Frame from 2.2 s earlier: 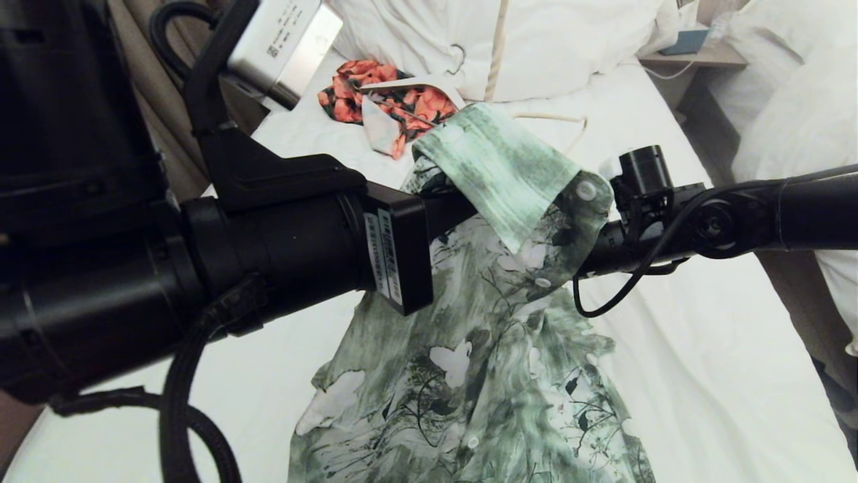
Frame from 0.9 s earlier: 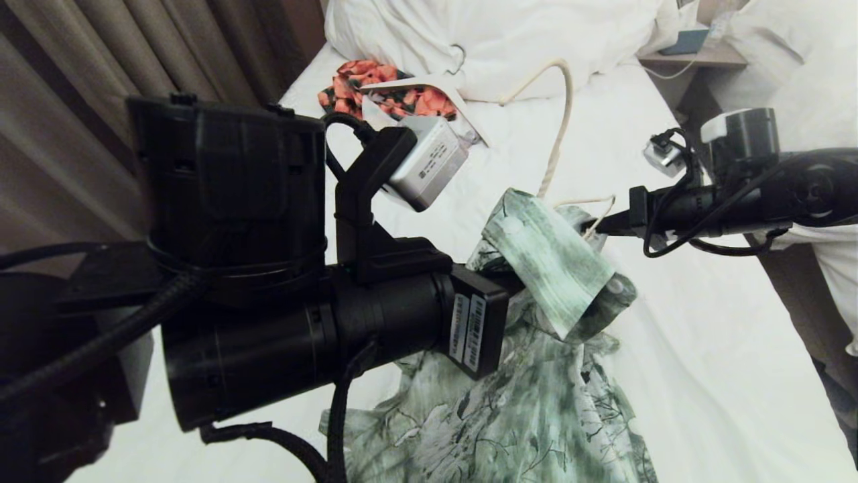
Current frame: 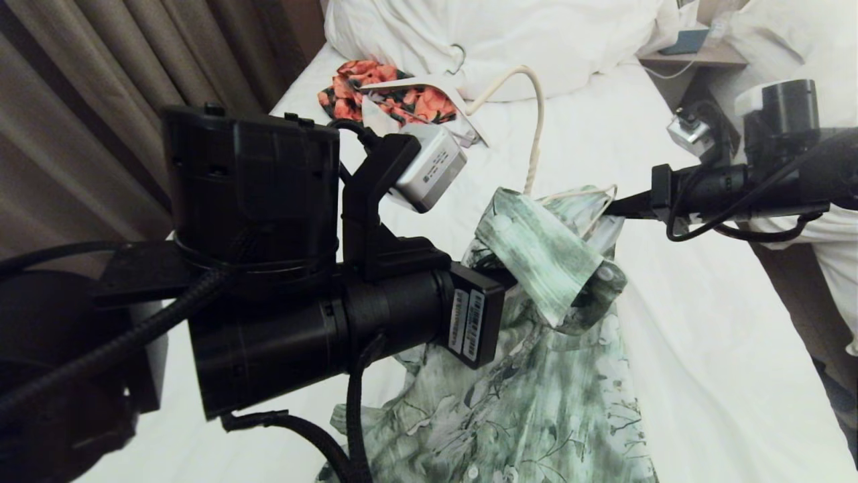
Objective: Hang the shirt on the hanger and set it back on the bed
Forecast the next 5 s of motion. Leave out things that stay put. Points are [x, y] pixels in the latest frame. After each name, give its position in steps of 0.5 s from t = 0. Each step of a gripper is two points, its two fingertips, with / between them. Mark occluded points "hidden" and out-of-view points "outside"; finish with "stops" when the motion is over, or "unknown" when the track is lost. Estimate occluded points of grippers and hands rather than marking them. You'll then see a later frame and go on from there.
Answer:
green floral shirt: [516, 360] [526, 357] [536, 360] [547, 356] [549, 350] [545, 342] [539, 329] [539, 306] [532, 287] [527, 269] [529, 274]
thin cream hanger: [526, 233] [539, 248] [547, 271] [552, 278] [548, 272] [533, 250] [528, 209] [533, 163] [530, 125] [519, 94] [525, 104]
robot's left gripper: [509, 276]/[514, 278] [523, 297]/[528, 300] [530, 314]/[535, 317] [538, 328]/[542, 331] [534, 321]/[538, 324] [515, 288]/[520, 290] [510, 242]/[515, 243] [526, 192]/[531, 192] [530, 160]/[536, 160] [521, 132]/[527, 132] [528, 140]/[534, 140]
robot's right gripper: [601, 212]/[602, 213] [612, 202]/[612, 203] [622, 199]/[623, 199] [627, 189]/[627, 189] [623, 185]/[623, 186] [613, 184]/[613, 184] [614, 187]/[614, 187] [603, 164]/[603, 164] [579, 194]/[579, 195] [579, 188]/[590, 203] [632, 61]/[642, 113]

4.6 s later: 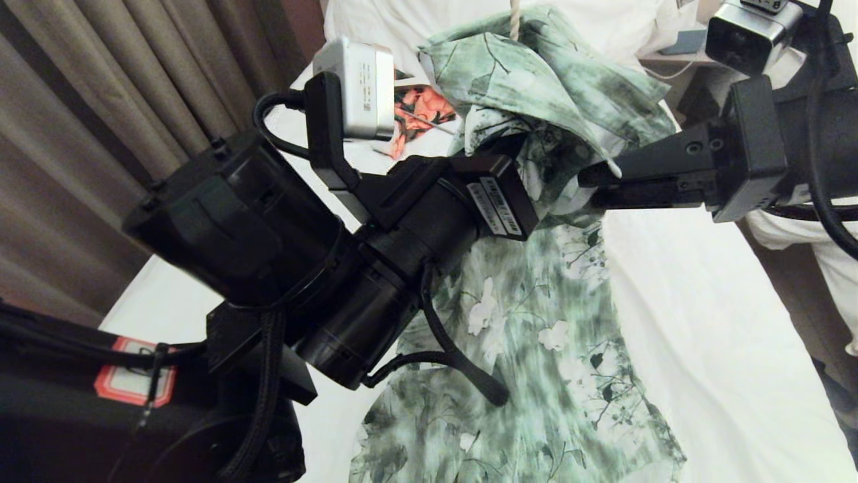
green floral shirt: [526, 266] [530, 276] [542, 298] [545, 304] [549, 311] [552, 316] [552, 314] [552, 317] [553, 316] [553, 307] [552, 300]
thin cream hanger: [516, 87] [529, 110] [552, 145] [562, 154] [571, 163] [579, 171] [581, 164] [585, 167] [592, 160] [596, 151] [599, 145]
robot's left gripper: [520, 130]/[525, 129] [534, 147]/[540, 147] [552, 182]/[557, 183] [564, 198]/[570, 199] [573, 211]/[579, 212] [573, 213]/[578, 214] [572, 209]/[578, 210] [574, 221]/[580, 222] [552, 213]/[591, 219] [522, 192]/[612, 208] [482, 157]/[561, 163]
robot's right gripper: [581, 182]/[595, 201] [655, 20]/[658, 75] [658, 18]/[658, 20] [626, 87]/[632, 103] [605, 91]/[625, 116] [581, 122]/[610, 117] [551, 112]/[572, 105] [564, 119]/[565, 118] [575, 108]/[577, 107] [589, 76]/[591, 76] [604, 38]/[606, 38]

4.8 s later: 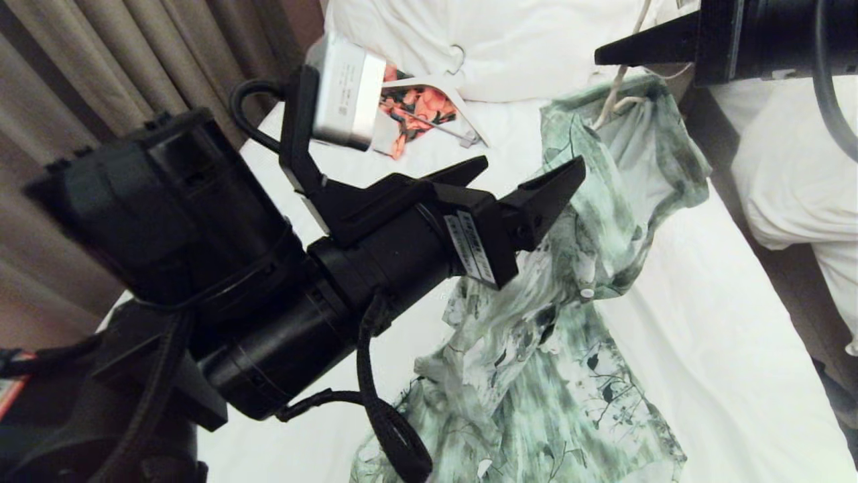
green floral shirt: [552, 302] [552, 298] [553, 294] [560, 283] [582, 272] [596, 248] [592, 234] [585, 216] [572, 191] [552, 164] [529, 164]
thin cream hanger: [598, 148] [599, 142] [602, 136] [615, 128] [627, 120] [624, 101] [619, 98] [620, 87] [616, 68] [598, 48] [586, 55]
robot's left gripper: [488, 166]/[584, 177] [488, 146]/[527, 147] [495, 129]/[497, 129] [439, 129]/[441, 128] [364, 113]/[365, 113] [323, 105]/[324, 105] stops
robot's right gripper: [600, 58]/[603, 58] [603, 41]/[605, 41] [600, 49]/[602, 49] [624, 34]/[626, 34] [644, 22]/[646, 22] outside outside outside outside outside outside

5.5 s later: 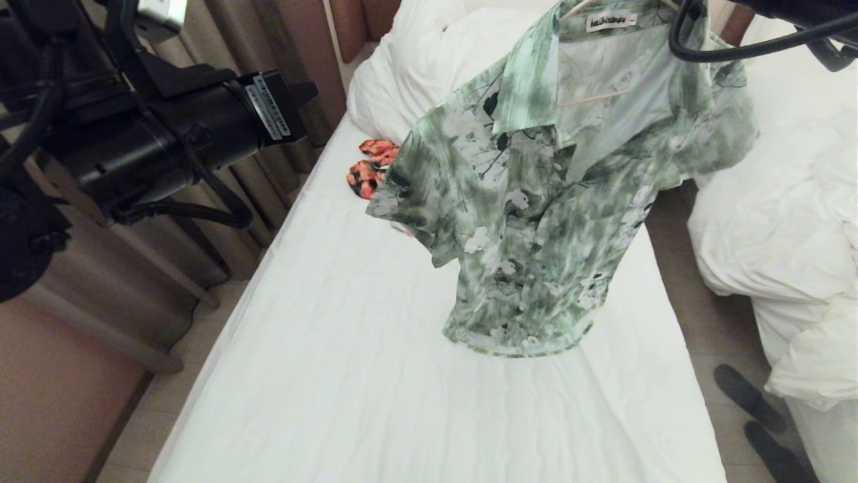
green floral shirt: [552, 164] [556, 164] [556, 167] [556, 171] [556, 174] [533, 179] [519, 187] [520, 192] [525, 193] [530, 192] [533, 187]
thin cream hanger: [599, 56] [595, 58] [591, 66] [586, 74] [582, 83] [552, 95] [526, 109] [524, 115] [534, 117] [548, 114] [560, 105]
robot's left gripper: [319, 96]/[320, 96] [318, 95]/[319, 95] [352, 83]/[353, 83] [486, 145]/[487, 144] [509, 197]/[515, 196] [491, 198]/[545, 188] [451, 163]/[519, 142] [456, 155]/[503, 140] [474, 150]/[475, 150] [417, 127]/[418, 127] [406, 156]/[407, 156]
robot's right gripper: outside outside outside outside outside outside [536, 3]/[539, 4] [523, 11]/[526, 11] [525, 14]/[528, 15] [570, 18]/[573, 18] [594, 6]/[596, 7]

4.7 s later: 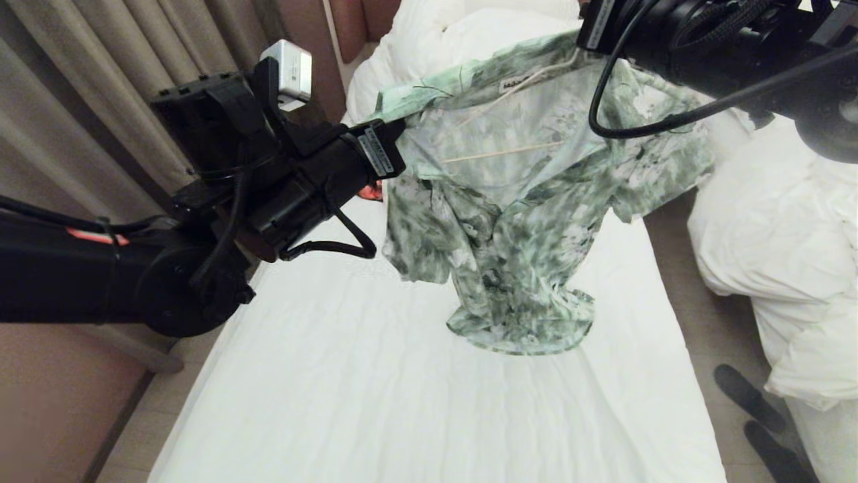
green floral shirt: [530, 185] [536, 188] [536, 188] [556, 198] [568, 222] [554, 258] [539, 294] [533, 309] stops
thin cream hanger: [560, 105] [560, 105] [560, 106] [559, 108] [552, 125] [540, 164] [528, 202] [548, 268] [560, 307] [552, 323] [550, 326]
robot's left gripper: [403, 129]/[404, 129] [409, 169]/[410, 169] [409, 183]/[410, 183] [393, 184]/[421, 189] [390, 169]/[419, 174] [393, 173]/[394, 173] [379, 161]/[380, 161] [379, 156]/[380, 156] stops
robot's right gripper: [586, 14]/[588, 14] [593, 6]/[595, 7] [588, 12]/[590, 12] [588, 12]/[590, 13] [577, 20]/[579, 21] [539, 78]/[541, 79] [550, 146]/[551, 147] [557, 224]/[558, 224] [560, 267]/[561, 267] [544, 280]/[561, 282] [559, 279]/[567, 280]

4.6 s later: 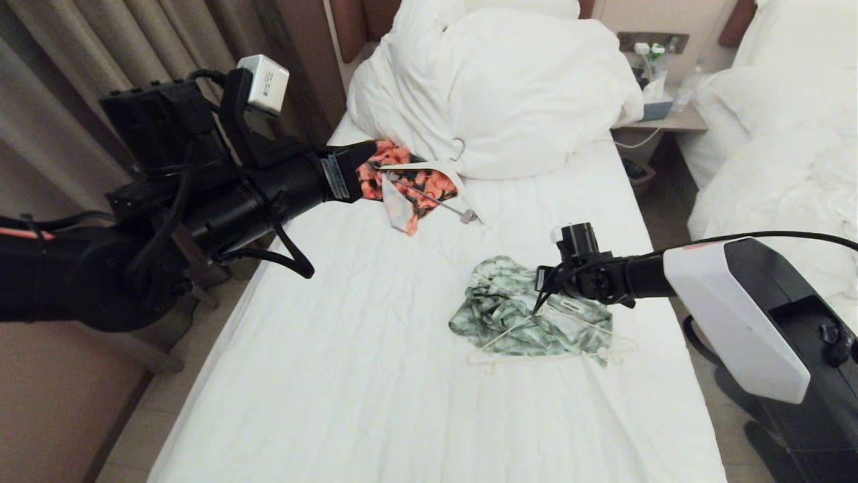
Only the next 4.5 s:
robot's left gripper: [376, 151]/[377, 151] [374, 149]/[375, 149] [325, 148]/[326, 148] [200, 192]/[202, 192] outside outside outside outside stops
robot's right gripper: [542, 280]/[564, 283] [567, 280]/[568, 280] [597, 269]/[598, 269] [719, 272]/[721, 272] outside outside outside outside outside outside

